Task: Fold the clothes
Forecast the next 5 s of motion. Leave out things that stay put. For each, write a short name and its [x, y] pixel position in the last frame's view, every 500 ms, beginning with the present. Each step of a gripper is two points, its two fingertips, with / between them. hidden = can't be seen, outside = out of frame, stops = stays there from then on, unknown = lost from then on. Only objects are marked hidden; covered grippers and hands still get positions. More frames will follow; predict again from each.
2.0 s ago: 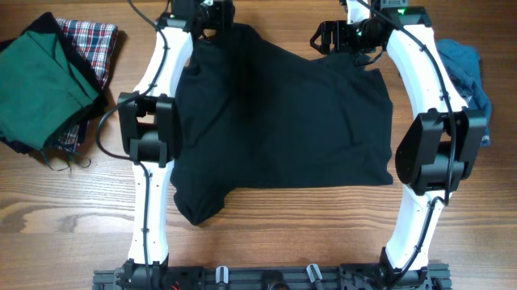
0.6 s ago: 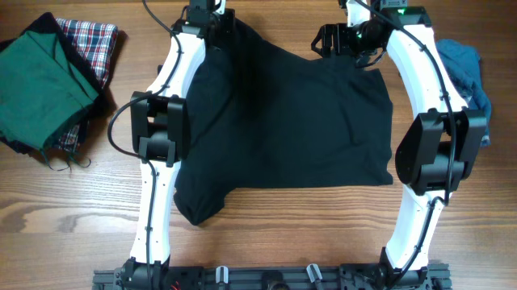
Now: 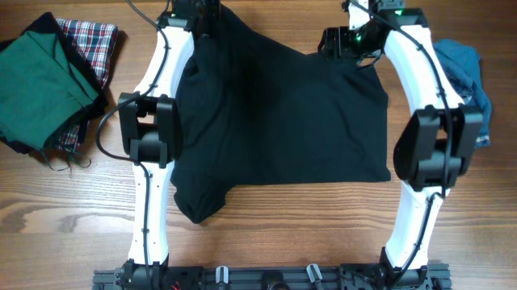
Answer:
black shirt: [271, 114] [271, 114] [271, 114] [272, 112] [275, 106] [279, 98] stops
robot's left gripper: outside [209, 0]/[209, 0] [209, 1]/[209, 1] [209, 3]/[209, 3] [207, 4]/[207, 4] [176, 9]/[211, 11] [172, 61]/[210, 55] [164, 62]/[206, 50] [177, 74]/[224, 63] [139, 63]/[193, 45] [127, 50]/[183, 32]
robot's right gripper: [320, 51]/[352, 49] [318, 50]/[349, 47] [326, 51]/[341, 49] [338, 46]/[338, 46] [361, 17]/[363, 17] [348, 29]/[382, 29] [352, 62]/[388, 70] [377, 66]/[419, 78] [387, 83]/[432, 97] [404, 99]/[454, 112] [405, 87]/[457, 97]

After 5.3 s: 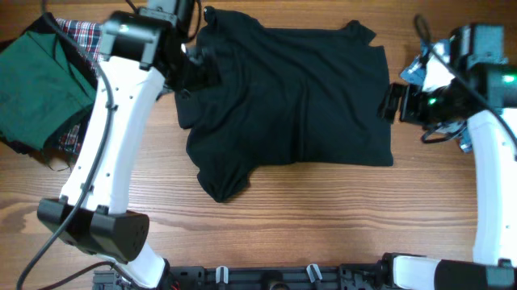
black shirt: [279, 97] [279, 97] [279, 97] [279, 97] [279, 97] [273, 99] [269, 101] [261, 103] [254, 121] stops
robot's left gripper: [164, 88]/[210, 77] [188, 123]/[226, 113] [192, 159]/[224, 150] [199, 159]/[216, 152] [206, 157]/[207, 157] [195, 155]/[195, 155] [184, 158]/[184, 157] [170, 152]/[170, 152] [158, 158]/[158, 158] [168, 137]/[168, 137] [172, 126]/[175, 124]
robot's right gripper: [380, 111]/[424, 120] [362, 131]/[400, 139] [359, 119]/[395, 126] [356, 126]/[387, 133] [358, 135]/[389, 145] [367, 154]/[390, 161] [382, 155]/[382, 155] [389, 142]/[389, 142] [397, 154]/[397, 154] [385, 130]/[385, 130] [366, 119]/[373, 121]

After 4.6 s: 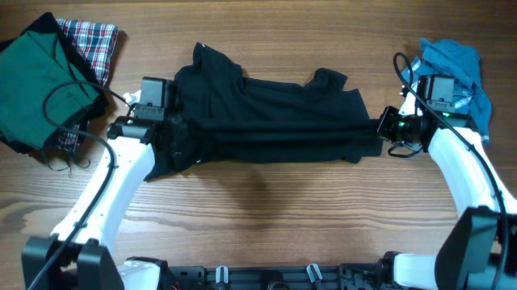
robot's left gripper: [170, 131]/[170, 131] [161, 131]/[185, 117] [153, 151]/[181, 137] [166, 168]/[173, 164] [167, 163]/[176, 158] [172, 162]/[172, 162] [166, 101]/[166, 101] [166, 105]/[192, 93] [165, 91]/[197, 79] [167, 60]/[200, 48] [181, 55]/[211, 46]
robot's right gripper: [381, 128]/[381, 128] [359, 116]/[379, 124] [357, 116]/[378, 124] [357, 114]/[378, 122] [357, 115]/[378, 123] [357, 115]/[378, 123] [357, 115]/[378, 123] [356, 116]/[376, 123] [357, 82]/[378, 87] [321, 65]/[341, 62] [314, 78]/[334, 75]

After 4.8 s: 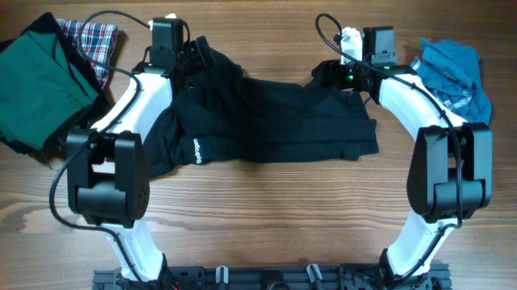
robot's left gripper: [177, 60]/[208, 49] [188, 50]/[211, 47] [192, 51]/[208, 49] [175, 14]/[202, 13] [190, 45]/[214, 44] [201, 54]/[213, 54] [204, 46]/[204, 46] [210, 59]/[210, 59] [200, 98]/[200, 99] [205, 113]/[205, 113] [217, 113]/[217, 113]
robot's right gripper: [314, 73]/[334, 70] [314, 78]/[334, 76] [314, 80]/[334, 77] [312, 80]/[332, 78] [311, 83]/[330, 81] [311, 83]/[330, 81] [311, 83]/[330, 81] [311, 83]/[330, 81] [310, 83]/[329, 81] [321, 73]/[343, 69] [318, 79]/[337, 75]

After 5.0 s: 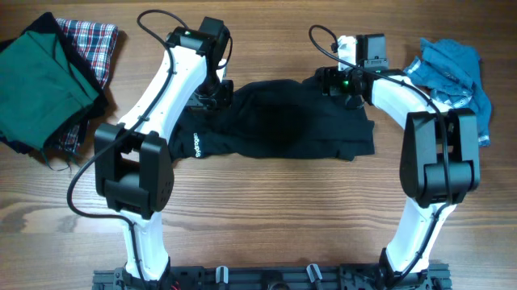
black shirt: [258, 123] [260, 124] [262, 124] [260, 129] [259, 132] stops
robot's left gripper: [217, 113]/[217, 113] [215, 113]/[215, 113] [203, 112]/[203, 112] [180, 110]/[180, 110] [178, 122]/[178, 122] [169, 131]/[182, 129] [168, 120]/[187, 116] [202, 106]/[205, 105] [226, 116]/[237, 117] [212, 116]/[234, 120] [222, 124]/[225, 125]
robot's right gripper: [318, 79]/[337, 75] [322, 76]/[324, 75] [354, 79]/[354, 79] [360, 94]/[360, 94] [369, 111]/[369, 111] [360, 122]/[376, 130] [348, 109]/[370, 117] [317, 108]/[340, 111] stops

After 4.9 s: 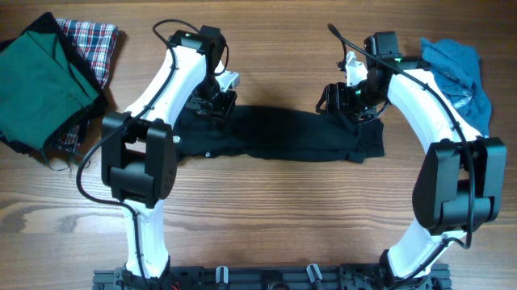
black shirt: [258, 134] [258, 134] [258, 135] [258, 134] [258, 134] [258, 134] [269, 130] [279, 127] [282, 124] [260, 126] [252, 126]
robot's left gripper: [219, 123]/[228, 125] [218, 140]/[218, 140] [207, 122]/[241, 127] [188, 101]/[225, 102] [182, 98]/[219, 97] [169, 97]/[206, 94] [169, 99]/[206, 95] [168, 99]/[205, 95] [152, 99]/[189, 93] stops
robot's right gripper: [319, 109]/[342, 111] [319, 108]/[342, 111] [320, 108]/[342, 111] [366, 116]/[397, 132] [359, 126]/[388, 137] [346, 128]/[374, 134] [351, 128]/[352, 128] [389, 108]/[389, 109] [384, 97]/[384, 97] [291, 106]/[291, 106] [266, 109]/[269, 108]

